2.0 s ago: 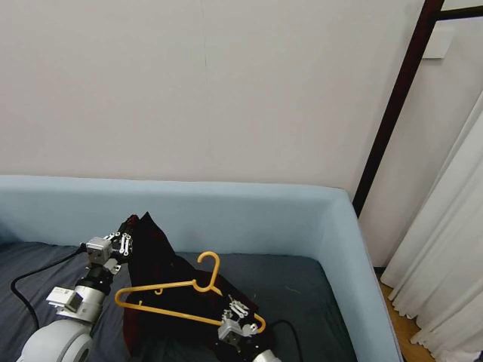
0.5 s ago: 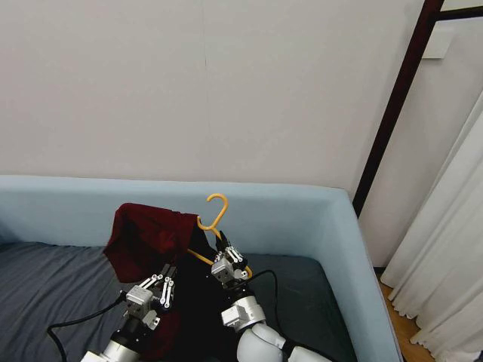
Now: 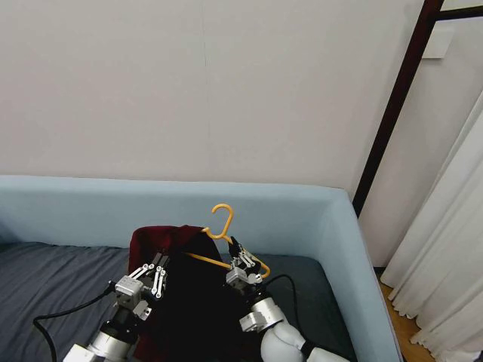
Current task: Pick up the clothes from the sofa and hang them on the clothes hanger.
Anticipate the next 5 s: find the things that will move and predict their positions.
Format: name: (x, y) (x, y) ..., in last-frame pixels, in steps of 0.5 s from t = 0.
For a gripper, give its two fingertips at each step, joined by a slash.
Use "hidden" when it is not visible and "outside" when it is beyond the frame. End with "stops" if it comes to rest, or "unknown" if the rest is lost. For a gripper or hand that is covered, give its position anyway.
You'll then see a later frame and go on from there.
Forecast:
dark red shirt: (190, 299) (193, 306) (195, 312) (195, 315) (181, 310) (182, 298) (184, 291) (181, 294) (173, 302) (168, 310) (171, 315)
yellow plastic hanger: (205, 246) (214, 244) (222, 245) (217, 253) (195, 249) (200, 236) (206, 230) (203, 235) (195, 245) (189, 255) (187, 257)
robot's left gripper: (169, 244)/(169, 244) (171, 247)/(171, 247) (172, 248)/(173, 248) (176, 248)/(176, 248) (180, 258)/(180, 258) (179, 254)/(179, 254) (161, 262)/(177, 269) (154, 234)/(179, 265) (126, 220)/(133, 255) (134, 235)/(134, 267) (161, 258)/(161, 281)
robot's right gripper: (231, 241)/(230, 242) (247, 230)/(246, 231) (245, 231)/(244, 232) (247, 235)/(246, 236) (219, 241)/(218, 242) (234, 226)/(233, 227) (238, 226)/(237, 227) (251, 229)/(250, 230) (224, 239)/(223, 240) (215, 244)/(214, 245) (210, 249)/(209, 250)

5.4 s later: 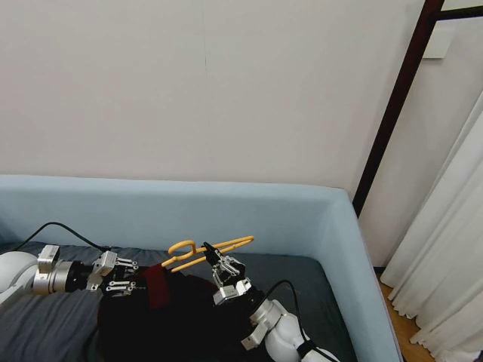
dark red shirt: (174, 318) (171, 318) (167, 313) (165, 311) (163, 311) (162, 311) (162, 311) (170, 306) (182, 290) (186, 284) (186, 285)
yellow plastic hanger: (186, 259) (180, 254) (172, 243) (168, 236) (165, 237) (162, 237) (159, 238) (166, 238) (171, 237) (170, 233) (176, 231)
robot's left gripper: (158, 273)/(157, 282) (154, 272)/(154, 272) (143, 257)/(143, 258) (139, 253)/(139, 253) (136, 255)/(136, 255) (134, 255)/(134, 256) (132, 255)/(132, 256) (138, 256)/(138, 257) (144, 254)/(144, 255) (143, 250)/(143, 250) (149, 249)/(149, 250)
robot's right gripper: (206, 247)/(205, 248) (207, 245)/(201, 251) (224, 267)/(201, 285) (226, 290)/(204, 304) (210, 297)/(184, 314) (201, 303)/(182, 312) (201, 299)/(197, 301) (219, 257)/(219, 257) (245, 210)/(245, 210) (250, 196)/(249, 196) (247, 195)/(247, 195)

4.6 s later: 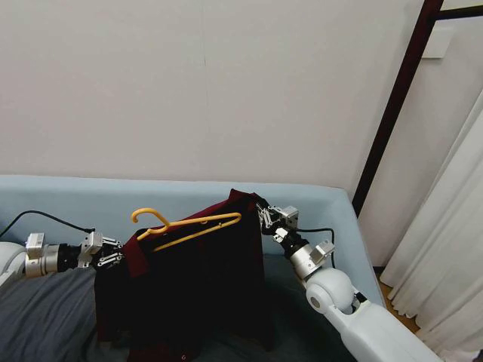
dark red shirt: (186, 284) (186, 286) (195, 282) (195, 279) (195, 280) (195, 281) (193, 281) (192, 280) (190, 276) (190, 274) (187, 268)
yellow plastic hanger: (169, 232) (178, 231) (190, 225) (190, 220) (192, 219) (195, 220) (192, 221) (189, 219) (184, 216) (181, 213) (177, 206)
robot's left gripper: (143, 249)/(143, 250) (150, 249)/(150, 250) (168, 237)/(169, 237) (166, 238)/(166, 238) (167, 234)/(167, 235) (169, 234)/(169, 234) (166, 234)/(167, 234) (166, 232)/(167, 233) (164, 228)/(164, 229) (158, 226)/(159, 227) (153, 217)/(153, 218)
robot's right gripper: (254, 195)/(254, 195) (241, 199)/(241, 199) (208, 231)/(208, 231) (220, 251)/(211, 260) (242, 219)/(214, 233) (229, 215)/(201, 224) (218, 213)/(207, 216) (211, 216)/(210, 216) (182, 238)/(182, 238) (193, 245)/(187, 251) (239, 213)/(221, 235)

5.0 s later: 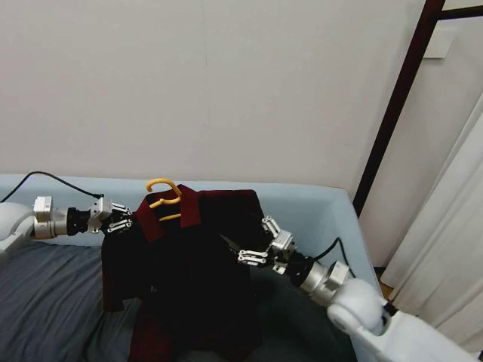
dark red shirt: (187, 268) (191, 267) (225, 273) (232, 279) (235, 281) (239, 275) (257, 263) (275, 252) (281, 248) (279, 249) (278, 245)
yellow plastic hanger: (177, 206) (184, 203) (229, 210) (242, 216) (245, 221) (247, 211) (260, 193) (274, 175) (276, 170) (269, 172) (269, 166)
robot's left gripper: (153, 217)/(153, 218) (160, 207)/(160, 208) (202, 208)/(202, 209) (216, 210)/(216, 211) (221, 213)/(221, 214) (224, 200)/(223, 206) (202, 146)/(205, 168) (195, 168)/(210, 193) (224, 195)/(248, 221) (248, 198)/(258, 209) (256, 197)/(256, 198)
robot's right gripper: (239, 213)/(221, 235) (283, 188)/(259, 215) (288, 208)/(268, 231) (290, 227)/(279, 247) (284, 238)/(281, 244) (288, 230)/(287, 232) (305, 200)/(304, 202) (312, 189)/(310, 191) (313, 193)/(311, 195) (307, 197)/(305, 199) (305, 193)/(303, 195)

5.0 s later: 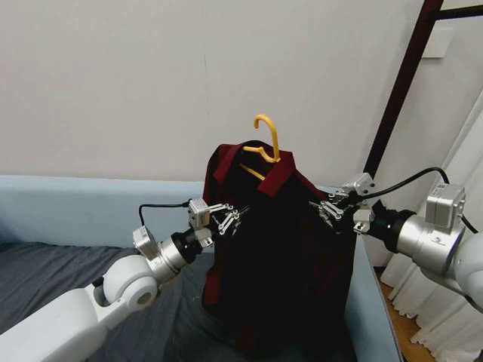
dark red shirt: (278, 245) (280, 246) (289, 233) (297, 221) (299, 214) (296, 221) (294, 219) (292, 217) (290, 218) (294, 231) (299, 233)
yellow plastic hanger: (269, 166) (271, 166) (280, 149) (290, 133) (286, 129) (285, 132) (284, 131) (282, 130) (280, 133) (278, 149) (284, 152)
robot's left gripper: (256, 197)/(256, 198) (252, 173)/(252, 173) (257, 179)/(257, 180) (259, 166)/(259, 166) (259, 146)/(259, 146) (250, 159)/(256, 165) (210, 164)/(230, 175) (225, 160)/(241, 167) (227, 157)/(229, 157) (247, 138)/(247, 138) (280, 154)/(280, 155)
robot's right gripper: (305, 193)/(303, 195) (307, 193)/(305, 194) (312, 181)/(310, 183) (330, 156)/(328, 158) (327, 155)/(325, 156) (326, 158)/(324, 159) (323, 158)/(320, 159) (320, 158)/(317, 159) (321, 157)/(319, 158) (314, 174)/(312, 175) (319, 170)/(316, 171)

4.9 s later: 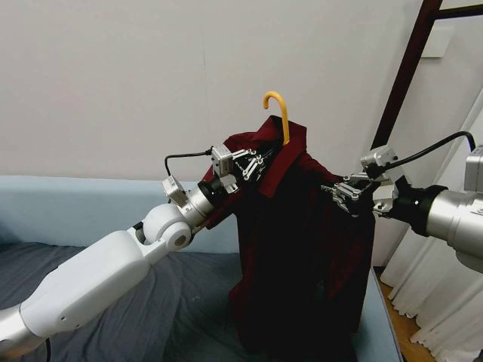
dark red shirt: (300, 236) (296, 222) (308, 208) (354, 179) (407, 154) (422, 152) (426, 140) (406, 127) (405, 128) (403, 132) (402, 141)
yellow plastic hanger: (284, 155) (285, 139) (307, 120) (375, 86) (446, 63) (451, 55) (449, 44) (448, 37) (448, 35) (444, 41) (439, 54)
robot's left gripper: (280, 144)/(280, 144) (267, 162)/(267, 162) (235, 167)/(246, 175) (204, 201)/(227, 218) (201, 204)/(224, 221) (201, 203)/(224, 220) (204, 206)/(227, 223) (192, 206)/(217, 223) stops
robot's right gripper: (317, 175)/(314, 177) (320, 160)/(317, 161) (340, 147)/(337, 148) (410, 105)/(407, 106) outside outside (454, 74)/(450, 74) (454, 58)/(450, 58) (451, 59)/(447, 59) (444, 68)/(441, 67) (452, 74)/(435, 73)

